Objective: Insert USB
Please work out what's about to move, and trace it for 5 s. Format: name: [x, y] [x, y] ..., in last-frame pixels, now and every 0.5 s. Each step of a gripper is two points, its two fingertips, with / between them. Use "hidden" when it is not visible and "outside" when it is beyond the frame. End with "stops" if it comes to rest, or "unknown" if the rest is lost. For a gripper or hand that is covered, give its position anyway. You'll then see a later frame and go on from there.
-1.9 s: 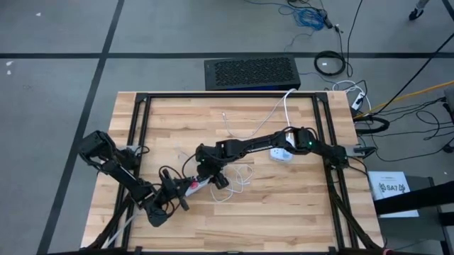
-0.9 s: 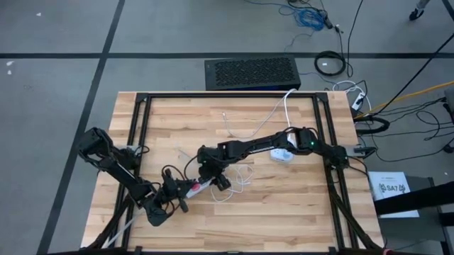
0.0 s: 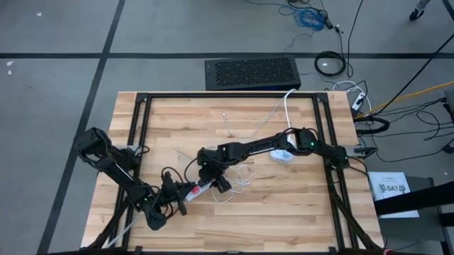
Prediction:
white power strip with red button: [198, 188] [197, 189] [197, 189] [196, 188] [195, 186] [196, 186] [196, 187] [195, 188] [192, 191] [183, 197] [181, 199]
robot's left gripper: [195, 186]/[195, 186] [194, 186]/[195, 189] [192, 188]/[195, 194] [192, 190]/[194, 196] [193, 192]/[194, 196] [195, 194]/[195, 195] [188, 180]/[188, 180] stops
robot's right gripper: [210, 185]/[205, 177] [208, 185]/[204, 177] [208, 185]/[204, 178] [208, 184]/[204, 176] [208, 184]/[205, 177] [208, 185]/[205, 177] [209, 185]/[205, 178] [211, 186]/[207, 176] [203, 179]/[199, 170] [187, 184]/[186, 181] [185, 187]/[185, 187]

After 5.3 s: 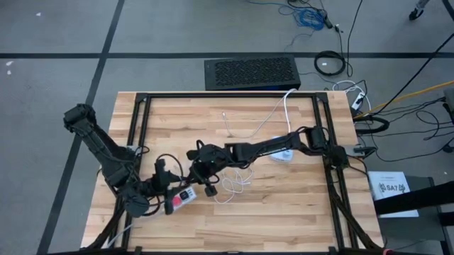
robot's left gripper: [189, 180]/[190, 186] [180, 190]/[181, 200] [177, 177]/[179, 186] [177, 203]/[178, 209] [180, 206]/[181, 207] [181, 204]/[182, 205] [182, 205]/[183, 207] [175, 211]/[176, 212] [167, 206]/[167, 206] [170, 203]/[170, 203] [172, 204]/[172, 204]
robot's right gripper: [185, 183]/[185, 183] [186, 178]/[186, 178] [185, 182]/[185, 182] [186, 185]/[186, 185] [180, 191]/[180, 191] [179, 189]/[179, 189] [177, 192]/[177, 192] [178, 193]/[178, 193] [178, 192]/[178, 192] [181, 191]/[181, 191] [183, 185]/[183, 185]

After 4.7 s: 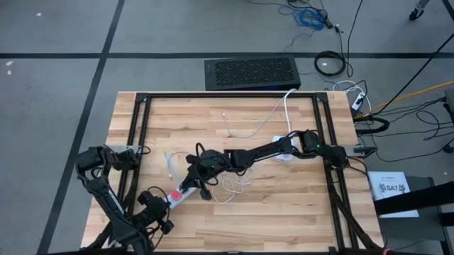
white power strip with red button: [180, 194] [185, 195] [187, 196] [188, 197] [189, 198] stops
robot's left gripper: [170, 203]/[170, 203] [176, 204]/[176, 204] [178, 204]/[178, 204] stops
robot's right gripper: [180, 187]/[180, 187] [184, 189]/[184, 189] [187, 190]/[187, 190] [190, 191]/[190, 191] [189, 191]/[189, 191] [188, 192]/[188, 192] [188, 192]/[188, 192] [187, 188]/[187, 188] [192, 199]/[192, 199] [188, 193]/[188, 193] [186, 193]/[186, 193]

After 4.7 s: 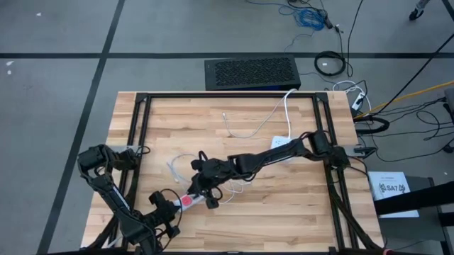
robot's right gripper: [187, 193]/[187, 193] [186, 191]/[186, 191] [188, 190]/[188, 190] [188, 190]/[188, 190] [190, 194]/[190, 194] [191, 189]/[191, 189] [190, 191]/[189, 186] [209, 195]/[206, 186] [205, 195]/[202, 188] stops

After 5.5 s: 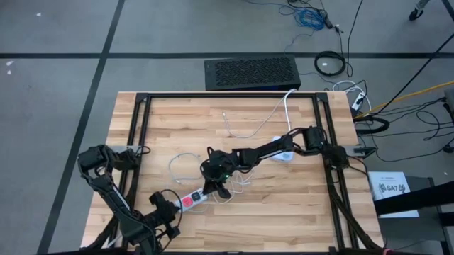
robot's right gripper: [203, 194]/[203, 193] [209, 187]/[205, 182] [210, 185]/[206, 182] [215, 187]/[215, 187] [203, 213]/[203, 213] [184, 201]/[184, 201] [189, 190]/[189, 190] [189, 196]/[189, 196] stops

